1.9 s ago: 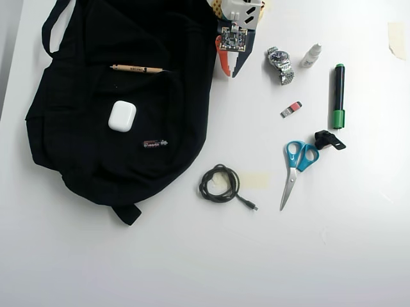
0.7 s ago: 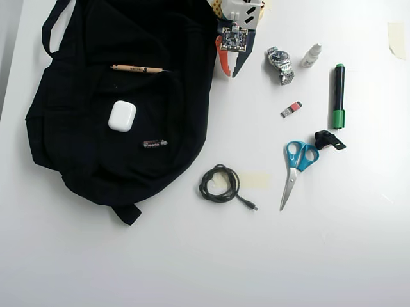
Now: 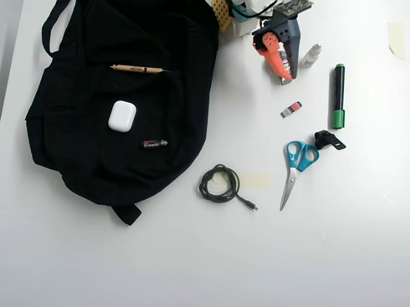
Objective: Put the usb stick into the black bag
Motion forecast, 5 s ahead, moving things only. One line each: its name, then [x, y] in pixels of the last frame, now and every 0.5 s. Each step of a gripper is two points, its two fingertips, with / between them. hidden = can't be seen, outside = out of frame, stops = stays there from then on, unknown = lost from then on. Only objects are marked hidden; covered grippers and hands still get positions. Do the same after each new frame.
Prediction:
orange and grey gripper: [290, 79]/[295, 79] [302, 74]/[307, 73] [290, 65]/[295, 65] [293, 82]/[297, 83] [291, 97]/[298, 100] [287, 102]/[296, 108] [277, 107]/[298, 114] [280, 112]/[304, 117] [281, 112]/[304, 118] [280, 112]/[301, 119] [285, 106]/[301, 114]

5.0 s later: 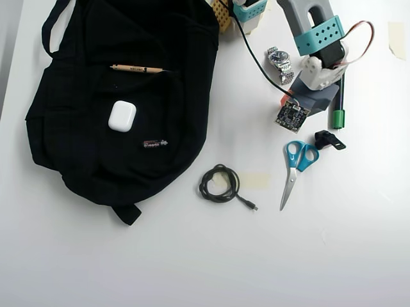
red and silver USB stick: hidden hidden hidden hidden hidden hidden hidden hidden hidden [270, 85] [215, 78]
orange and grey gripper: [285, 106]/[301, 114] [286, 105]/[300, 113] [286, 104]/[300, 113] [293, 105]/[299, 111] [293, 105]/[299, 111] [293, 105]/[299, 111] [293, 105]/[299, 111] [292, 102]/[298, 108] [290, 94]/[295, 99] [271, 77]/[278, 81] [215, 71]/[224, 76]

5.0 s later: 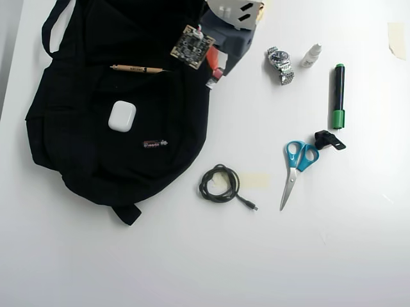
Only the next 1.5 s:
red and silver USB stick: [215, 78] [132, 41] [130, 63] [128, 76]
orange and grey gripper: [215, 71]/[224, 76] [140, 36]/[145, 46] [222, 42]/[227, 46] [271, 46]/[277, 46]

